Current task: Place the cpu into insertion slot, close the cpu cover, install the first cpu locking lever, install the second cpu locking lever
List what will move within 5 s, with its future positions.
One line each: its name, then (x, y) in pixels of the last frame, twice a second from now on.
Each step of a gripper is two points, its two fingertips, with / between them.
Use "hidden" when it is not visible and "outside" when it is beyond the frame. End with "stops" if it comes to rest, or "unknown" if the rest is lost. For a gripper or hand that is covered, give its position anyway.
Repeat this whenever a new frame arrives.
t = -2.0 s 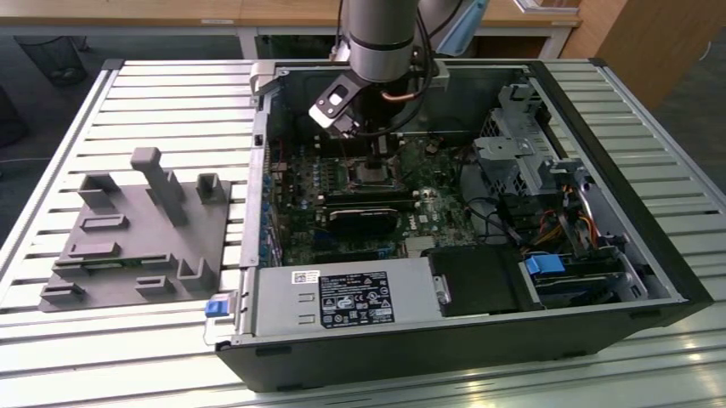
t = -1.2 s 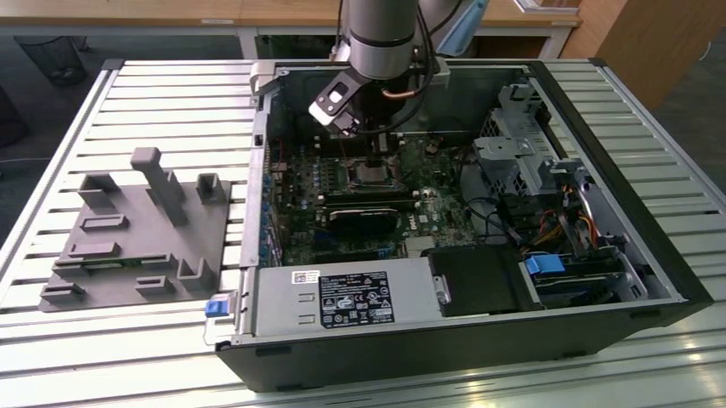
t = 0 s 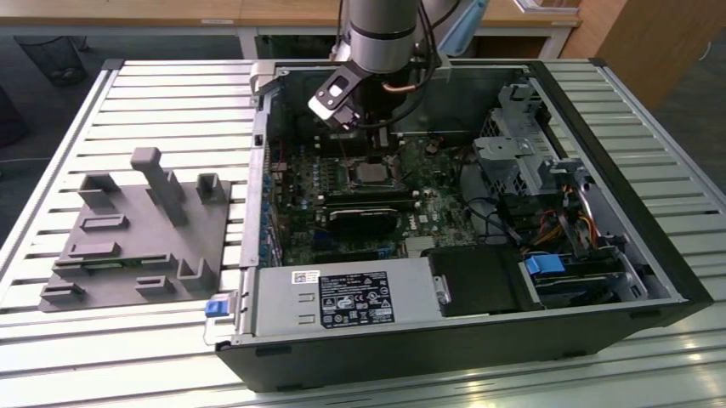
gripper: (375, 171)/(375, 171) (375, 168)/(375, 168) (375, 169)/(375, 169) (375, 167)/(375, 167) (376, 160)/(376, 160) (377, 155)/(377, 155) (381, 155)/(380, 154) (384, 152)/(383, 152) (385, 149)/(385, 149) (392, 149)/(392, 149) (399, 149)/(399, 148)

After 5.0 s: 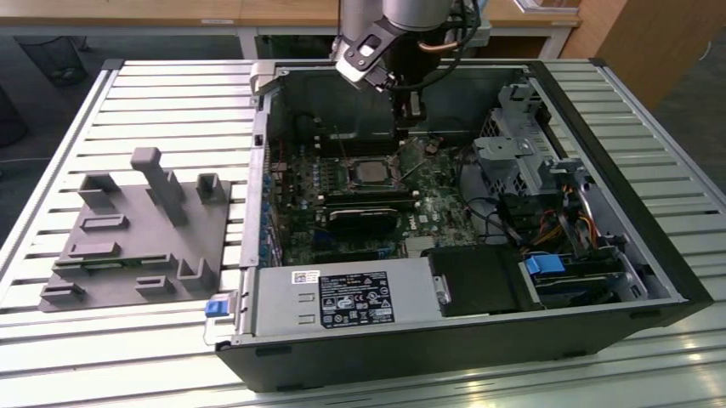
gripper: (399, 149)/(399, 148) (402, 147)/(402, 147) (407, 148)/(407, 148) (410, 148)/(410, 148) (411, 148)/(411, 148) (414, 148)/(414, 148) (418, 150)/(418, 150) (422, 151)/(422, 151) (425, 152)/(425, 151) stops

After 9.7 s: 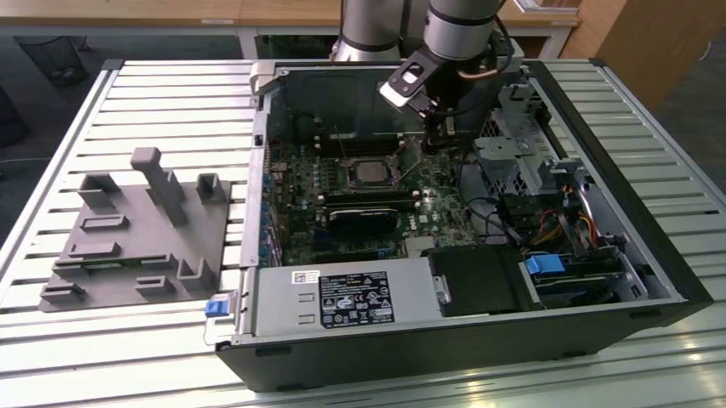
metal CPU cover: (407, 160) (405, 159) (403, 158) (401, 157) (399, 156) (392, 158) (376, 169) stops
gripper: (428, 160)/(428, 160) (427, 160)/(427, 160) (425, 160)/(425, 160) (423, 160)/(422, 160) (415, 161)/(415, 160) (408, 161)/(408, 161) (402, 162)/(402, 162) (396, 163)/(395, 163) (390, 164)/(390, 163) (385, 164)/(385, 164) (380, 164)/(380, 164)

